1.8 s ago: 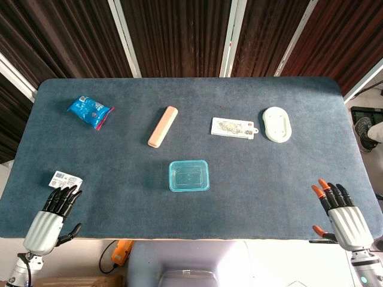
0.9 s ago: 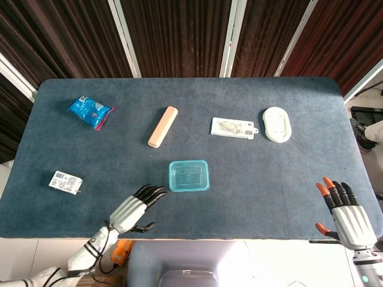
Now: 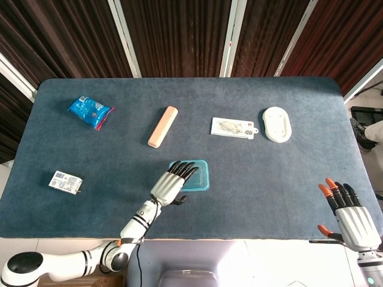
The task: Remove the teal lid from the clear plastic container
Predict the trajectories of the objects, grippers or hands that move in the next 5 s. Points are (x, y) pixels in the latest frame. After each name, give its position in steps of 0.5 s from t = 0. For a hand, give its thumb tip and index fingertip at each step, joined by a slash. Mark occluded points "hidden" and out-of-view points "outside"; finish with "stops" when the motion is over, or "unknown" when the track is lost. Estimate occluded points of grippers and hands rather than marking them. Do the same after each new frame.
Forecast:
teal lid: (189, 175) (189, 175) (188, 174) (187, 174) (186, 187) (189, 190) (192, 192) stops
clear plastic container: (189, 176) (189, 176) (188, 175) (187, 175) (186, 187) (189, 190) (192, 192) stops
left robot hand: (186, 197)/(198, 168) (184, 194)/(196, 164) (182, 192)/(194, 162) (181, 191)/(192, 160) (178, 204)/(193, 173) (182, 207)/(196, 176) (185, 208)/(198, 178) stops
right robot hand: (318, 226)/(319, 185) (319, 227)/(319, 185) (317, 227)/(316, 186) (311, 227)/(309, 187) (276, 215)/(264, 178) (243, 215)/(233, 193) (219, 214)/(211, 201) (211, 211)/(205, 200) stops

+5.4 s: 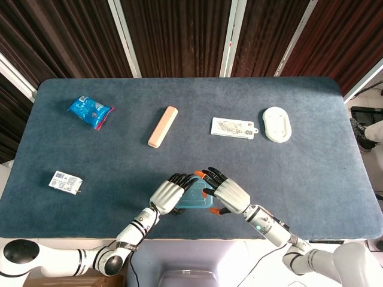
clear plastic container: (192, 193) (192, 193) (192, 193) (191, 193) (191, 193) (192, 195) (193, 198) (193, 198) (193, 197) (195, 197) (193, 202)
left robot hand: (184, 209)/(197, 179) (184, 209)/(197, 179) (183, 209)/(197, 179) (183, 210)/(197, 180) (182, 210)/(196, 181) (182, 212)/(196, 182) (182, 215)/(198, 185) (181, 215)/(197, 184) (180, 212)/(195, 182) (179, 207)/(193, 178) (172, 198)/(184, 169)
right robot hand: (209, 209)/(205, 197) (209, 207)/(205, 196) (209, 207)/(204, 194) (208, 206)/(203, 193) (208, 204)/(203, 190) (207, 201)/(203, 188) (206, 201)/(203, 190) (204, 199)/(201, 193) (203, 197)/(202, 193) (204, 195)/(203, 192) (204, 192)/(203, 188)

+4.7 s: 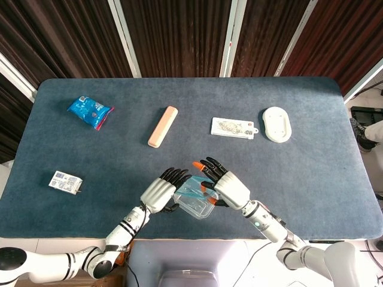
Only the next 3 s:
teal lid: (194, 188) (192, 186) (217, 170) (233, 165) (235, 180) (239, 190) (241, 192)
left robot hand: (178, 204)/(191, 176) (168, 194)/(178, 164) (142, 184)/(150, 153) (122, 180)/(128, 149) (115, 181)/(120, 150) (110, 183)/(115, 152) (104, 187)/(110, 155)
right robot hand: (205, 194)/(203, 191) (204, 191)/(202, 185) (228, 172)/(228, 168) (242, 167)/(242, 163) (244, 187)/(235, 173) (253, 208)/(233, 178) (260, 215)/(240, 186)

